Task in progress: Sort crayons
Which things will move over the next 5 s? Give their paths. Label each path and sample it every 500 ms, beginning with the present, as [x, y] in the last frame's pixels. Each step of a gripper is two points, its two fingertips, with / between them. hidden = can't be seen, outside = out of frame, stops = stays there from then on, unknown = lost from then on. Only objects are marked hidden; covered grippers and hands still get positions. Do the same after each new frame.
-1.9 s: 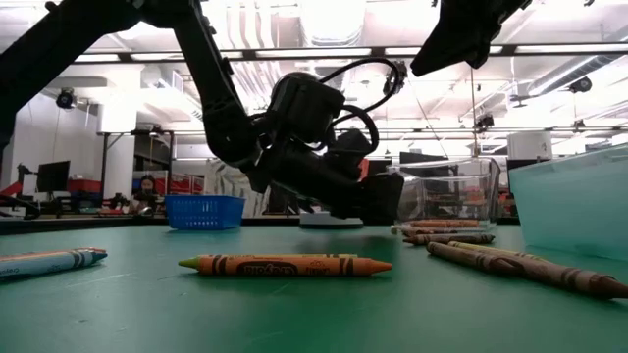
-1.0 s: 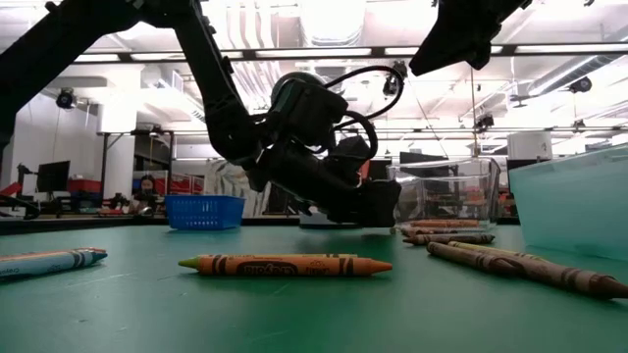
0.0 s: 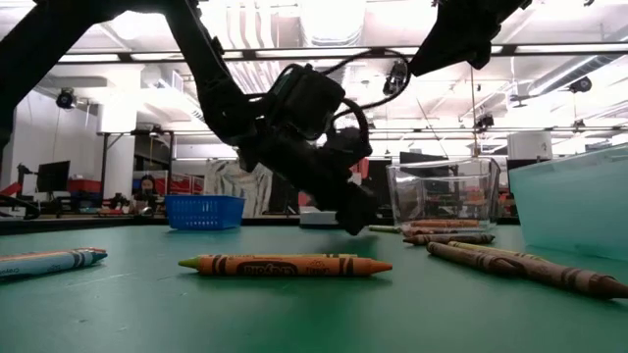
robot's left gripper: [362, 207]/[371, 215] [377, 206]/[381, 214] [373, 203]/[378, 214] [373, 207]/[377, 217] [375, 208]/[378, 215] [355, 153]/[358, 157] [290, 55]/[292, 53] outside outside outside outside
robot's right gripper: [411, 70]/[413, 73] [413, 73]/[414, 76] [409, 69]/[411, 73] [409, 69]/[411, 73] [406, 67]/[408, 70] [402, 60]/[404, 65] [371, 83]/[375, 86] [362, 131]/[365, 131] [372, 170]/[376, 168] [371, 170]/[375, 168] [366, 173]/[371, 172]

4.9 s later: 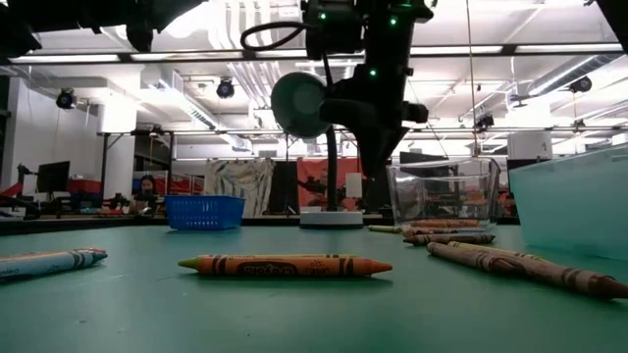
robot's right gripper: [370, 173]/[375, 172] [323, 162]/[328, 162] [332, 168]/[338, 168] [373, 178]/[379, 176] [341, 194]/[346, 192] [353, 201]/[356, 197] [359, 198]/[362, 194] [366, 198]/[368, 194] [371, 214]/[372, 210] [375, 216]/[376, 212] [371, 226]/[372, 222]

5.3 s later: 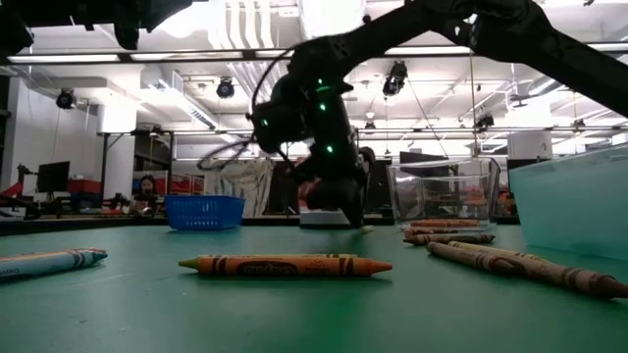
light green crayon: [365, 229] [360, 229] [359, 229] [361, 229] [349, 217] [322, 165] [292, 94] [269, 38] [269, 41] [270, 49] [261, 43]
robot's left gripper: outside outside [192, 8]/[193, 2] [192, 8]/[193, 2] [195, 10]/[196, 4] [202, 9]/[202, 3] [220, 30]/[217, 23] [250, 52]/[247, 40] [277, 56]/[276, 41] [286, 52]/[286, 51] [277, 49]/[277, 48]
robot's right gripper: [361, 221]/[362, 217] [358, 196]/[355, 195] [368, 206]/[357, 205] [370, 233]/[358, 231] [356, 229]/[356, 229] [308, 143]/[308, 143] [273, 44]/[273, 44] [268, 24]/[268, 24] [269, 28]/[269, 28] [271, 40]/[271, 41] [278, 29]/[278, 41]

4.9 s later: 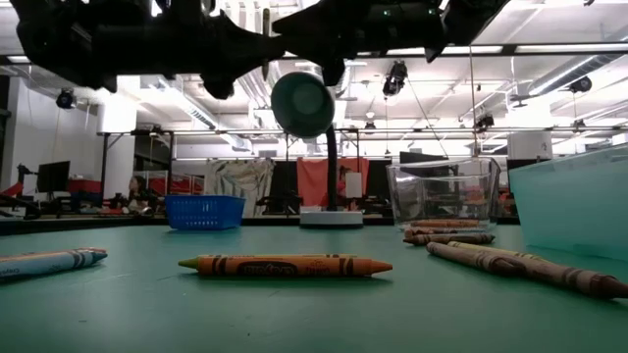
light green crayon: [266, 44] [190, 37] [98, 31] hidden hidden hidden hidden hidden hidden hidden hidden
robot's left gripper: [281, 46]/[281, 46] [231, 60]/[231, 60] [22, 55]/[22, 54] outside outside outside [92, 43]/[91, 41] [189, 67]/[189, 67] [227, 56]/[227, 56] [232, 52]/[232, 52] [238, 48]/[238, 48]
robot's right gripper: [274, 30]/[274, 41] [290, 44]/[291, 56] [290, 45]/[291, 58] [294, 35]/[295, 54] [294, 11]/[292, 33] [310, 40]/[310, 61] [346, 71]/[348, 87] [368, 95]/[375, 106] [374, 115]/[381, 120] [390, 167]/[400, 170] [399, 204]/[411, 204]

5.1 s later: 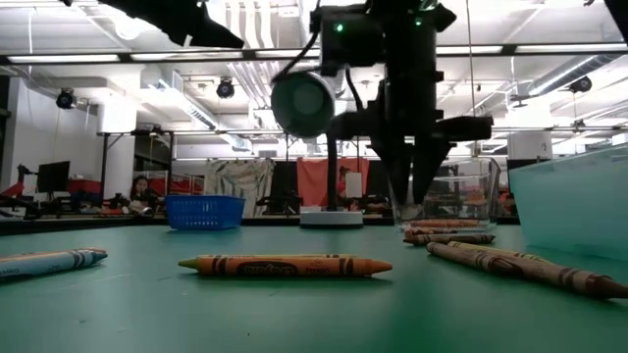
robot's left gripper: [239, 44]/[239, 44] [242, 48]/[242, 48] [245, 58]/[245, 58] [245, 58]/[245, 58] [245, 58]/[245, 58] [245, 58]/[245, 58] [245, 58]/[245, 58] [244, 61]/[244, 61] stops
robot's right gripper: [405, 203]/[417, 202] [394, 210]/[412, 208] [384, 216]/[405, 214] [388, 220]/[408, 218] [392, 225]/[412, 223] [389, 226]/[409, 224] [379, 218]/[398, 216] [368, 205]/[386, 205] [397, 213]/[397, 213] [409, 223]/[409, 223] [406, 224]/[406, 224]

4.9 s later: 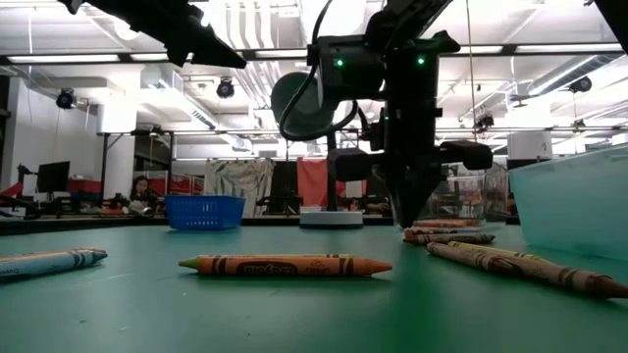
peach crayon: [418, 231] [418, 231] [415, 232] [414, 232] [414, 232] [414, 232] [414, 232] [414, 232] [409, 233] [396, 207] [376, 164]
robot's left gripper: [242, 64]/[242, 64] [242, 64]/[242, 64] [242, 64]/[242, 64] [242, 64]/[242, 64] [242, 65]/[242, 65] [242, 65]/[242, 65] [242, 65]/[242, 65] [242, 65]/[242, 65] [242, 65]/[242, 65] [242, 64]/[242, 64] [245, 52]/[245, 52]
robot's right gripper: [406, 224]/[406, 224] [405, 228]/[405, 228] [398, 220]/[398, 220] [405, 216]/[408, 215] [401, 221]/[414, 219] [398, 230]/[412, 228] [397, 225]/[410, 223] [403, 229]/[416, 227] [396, 239]/[409, 237] [399, 240]/[400, 240] [367, 193]/[367, 193]

